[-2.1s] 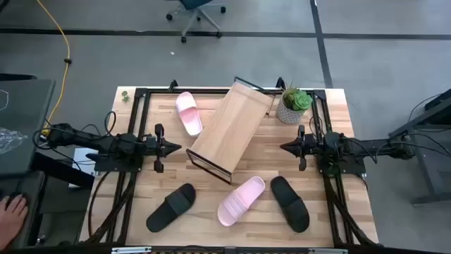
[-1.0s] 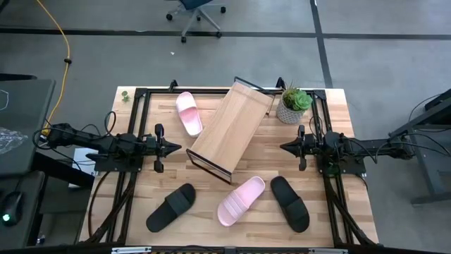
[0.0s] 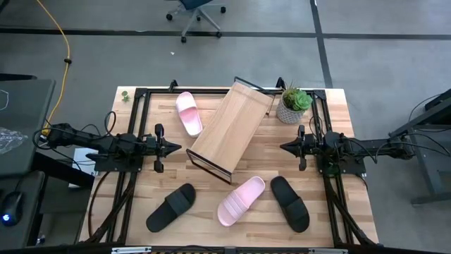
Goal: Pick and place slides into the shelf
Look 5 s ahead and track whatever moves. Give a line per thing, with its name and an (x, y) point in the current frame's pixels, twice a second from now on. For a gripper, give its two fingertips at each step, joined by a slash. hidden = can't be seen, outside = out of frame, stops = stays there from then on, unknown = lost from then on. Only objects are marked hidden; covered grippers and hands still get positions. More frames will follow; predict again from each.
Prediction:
robot's left gripper: (182, 148)/(182, 148) (182, 148)/(182, 148) (182, 148)/(182, 148) (180, 145)/(180, 145) (180, 145)/(180, 145) (175, 139)/(175, 139) (162, 113)/(162, 113) (155, 92)/(155, 92) (167, 82)/(167, 82) (176, 85)/(176, 85) (178, 97)/(178, 97)
robot's right gripper: (280, 146)/(280, 146) (280, 146)/(280, 146) (280, 143)/(280, 143) (280, 142)/(280, 142) (280, 143)/(280, 143) (281, 135)/(281, 135) (283, 131)/(283, 131) (284, 128)/(284, 128) (284, 128)/(284, 128) (284, 128)/(284, 128) (282, 133)/(282, 133)

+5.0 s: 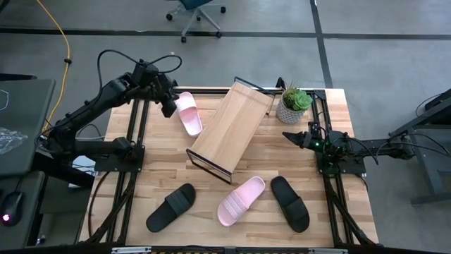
robot's left gripper: (178, 97)/(178, 97) (167, 117)/(167, 117) (175, 143)/(175, 143) (171, 170)/(171, 170) (163, 203)/(164, 203) (161, 206)/(161, 206) (163, 202)/(163, 202) stops
robot's right gripper: (282, 133)/(282, 133) (281, 138)/(281, 138) (280, 143)/(280, 143) (280, 143)/(280, 143) (280, 147)/(280, 147) (282, 147)/(282, 147) (259, 184)/(260, 183) (247, 203)/(249, 200) (241, 207)/(243, 203) (239, 207)/(241, 203) (237, 206)/(239, 203)

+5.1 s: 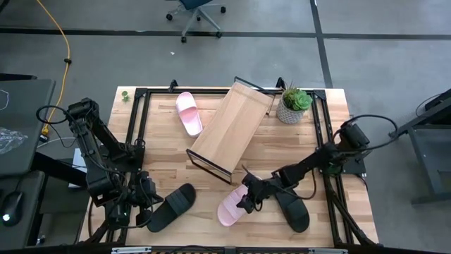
pink slide sandal: (241, 201) (241, 201) (241, 201) (245, 197) (254, 187) (263, 177) (274, 161) (289, 126) (300, 101) (289, 88) (267, 75)
robot's left gripper: (163, 200)/(163, 200) (163, 200)/(163, 200) (163, 200)/(163, 200) (163, 200)/(163, 200) (163, 200)/(163, 200) (163, 200)/(163, 200) (163, 200)/(163, 200) (163, 198)/(163, 198) (170, 190)/(170, 190) stops
robot's right gripper: (237, 207)/(239, 204) (238, 208)/(239, 206) (238, 207)/(238, 207) (243, 208)/(243, 208) (255, 198)/(255, 198) (265, 180)/(265, 180) (279, 161)/(279, 161) (298, 128)/(298, 128) (302, 105)/(302, 105) (291, 91)/(291, 91) (267, 76)/(267, 76)

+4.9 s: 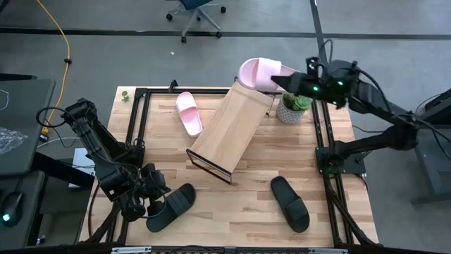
pink slide sandal: (268, 75) (260, 75) (252, 75) (245, 79) (246, 83) (247, 87) (246, 93) (249, 97) stops
robot's right gripper: (271, 77)/(271, 77) (255, 69)/(255, 69) (251, 69)/(251, 69) (241, 79)/(241, 79) (243, 78)/(243, 78) (247, 79)/(247, 79) (239, 88)/(239, 88) (242, 92)/(242, 92) stops

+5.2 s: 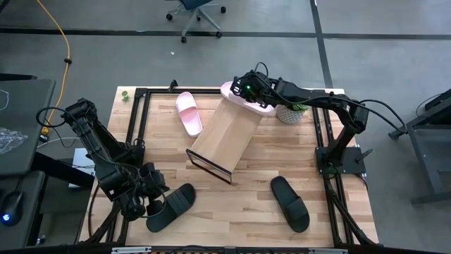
robot's left gripper: (169, 189)/(169, 189) (169, 189)/(169, 189) (169, 189)/(169, 189) (169, 189)/(169, 189) (169, 188)/(169, 188) (164, 180)/(164, 180) (158, 169)/(158, 169) stops
robot's right gripper: (241, 93)/(241, 93) (242, 94)/(242, 94) (240, 93)/(243, 94) (244, 91)/(249, 93) (250, 87)/(256, 88) (259, 103)/(259, 103) (252, 112)/(252, 112) (255, 117)/(255, 117) (261, 112)/(261, 112) (263, 110)/(263, 110) (243, 106)/(243, 106)

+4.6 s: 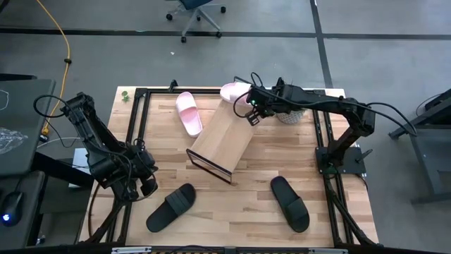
robot's left gripper: (158, 169)/(158, 169) (158, 169)/(158, 170) (158, 169)/(158, 169) (157, 163)/(157, 163) (153, 147)/(153, 147) (158, 130)/(158, 130) (168, 111)/(168, 111) (181, 99)/(181, 99) (183, 86)/(183, 86) (191, 87)/(191, 87) (180, 90)/(180, 90)
robot's right gripper: (260, 111)/(260, 111) (242, 105)/(242, 105) (245, 99)/(245, 99) (242, 100)/(242, 100) (239, 108)/(239, 108) (245, 103)/(245, 103) (249, 102)/(249, 102) (249, 102)/(249, 102) (250, 99)/(250, 99) (251, 95)/(251, 95) (251, 93)/(251, 93)

